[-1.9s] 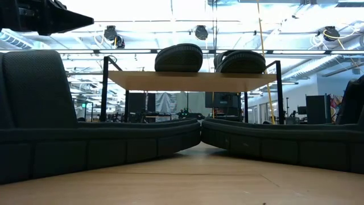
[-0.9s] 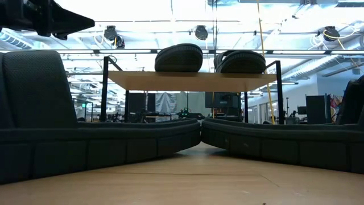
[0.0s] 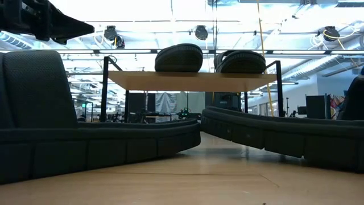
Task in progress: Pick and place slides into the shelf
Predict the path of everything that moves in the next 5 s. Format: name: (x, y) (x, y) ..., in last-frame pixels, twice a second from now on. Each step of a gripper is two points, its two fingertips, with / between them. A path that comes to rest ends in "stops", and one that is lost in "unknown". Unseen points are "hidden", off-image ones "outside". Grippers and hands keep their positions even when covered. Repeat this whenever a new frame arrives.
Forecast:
black slide sandal: (306, 132) (303, 137) (301, 116) (306, 94) (311, 72) (312, 58) (308, 56) (297, 60) (280, 70) (260, 82) (255, 96)
black slide sandal: (69, 128) (69, 128) (68, 128) (65, 131) (64, 133) stops
robot's right gripper: outside/(356, 77) outside/(354, 95) outside outside (349, 39)/(349, 39) (353, 26)/(353, 26) (330, 29)/(330, 29) (299, 45)/(299, 45) (276, 65)/(276, 65) (264, 76)/(264, 76) (254, 89)/(254, 89)

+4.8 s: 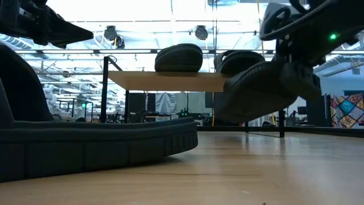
black slide sandal: (255, 92) (253, 103) (252, 113) (250, 117) (249, 122) stops
robot's right gripper: (259, 83)/(259, 83) (253, 96)/(253, 96) (253, 105)/(253, 105) (253, 113)/(253, 111) (256, 125)/(257, 118) (256, 132)/(256, 120) (254, 131)/(253, 117) (256, 127)/(254, 113) (262, 77)/(259, 68) outside outside

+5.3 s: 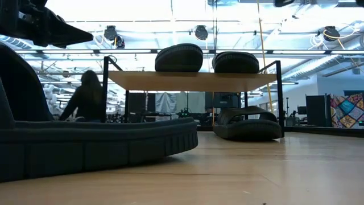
robot's left gripper: (92, 35)/(91, 35) (92, 36)/(91, 35) (91, 32)/(90, 32) outside outside outside outside outside outside outside outside
robot's right gripper: outside (300, 10)/(300, 10) (315, 6)/(315, 6) (315, 7)/(315, 7) (316, 9)/(316, 9) (316, 10)/(316, 10) (316, 13)/(316, 13) (316, 15)/(316, 15) (315, 11)/(315, 11) (297, 28)/(297, 28) (292, 37)/(292, 37)

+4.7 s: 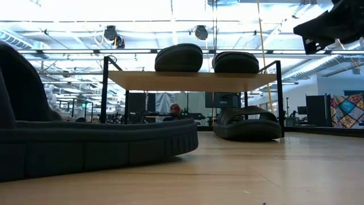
black slide sandal: (64, 133) (64, 133) (65, 132) (69, 125) (75, 104) (76, 122) (76, 125) stops
robot's left gripper: outside outside outside outside outside outside outside (41, 17)/outside (45, 58)/outside (63, 90)/outside (63, 93)/outside
robot's right gripper: (293, 34)/(293, 34) (292, 37)/(292, 37) (292, 36)/(292, 36) (292, 36)/(292, 36) (294, 49)/(294, 49) (295, 42)/(295, 42) (294, 35)/(294, 35) stops

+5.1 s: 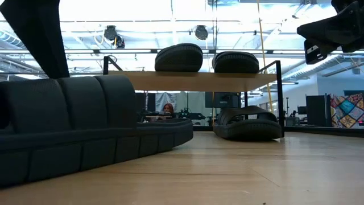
black slide sandal: (78, 126) (84, 103) (90, 80) (161, 47) (169, 50) (159, 61) (167, 67) (165, 77) (166, 85) (167, 90) (164, 97)
robot's left gripper: (66, 92)/outside (52, 103)/(46, 107) (81, 59)/(80, 60) outside (166, 3)/(166, 3) (161, 32)/(161, 32) (170, 41)/(170, 41) (166, 57)/(166, 57) (169, 61)/(169, 61) (170, 68)/(170, 68) (170, 70)/(170, 70)
robot's right gripper: (296, 34)/(296, 34) (296, 34)/(296, 34) (296, 36)/(296, 36) (297, 41)/(297, 41) (296, 40)/(296, 40) (296, 38)/(296, 38) stops

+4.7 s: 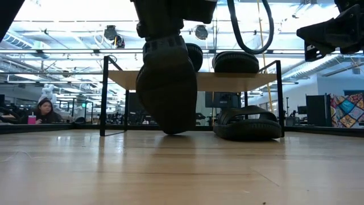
black slide sandal: (167, 93) (162, 99) (156, 105) (151, 112) (152, 113) (152, 114) (154, 118) (155, 123) stops
robot's left gripper: (169, 70)/(169, 70) (170, 71)/(170, 71) (154, 91)/(154, 91) (154, 91)/(154, 91) (158, 94)/(158, 94) (160, 99)/(160, 99) (166, 105)/(166, 105) (162, 110)/(163, 116) (157, 105)/(158, 120) (174, 59)/(169, 62) outside

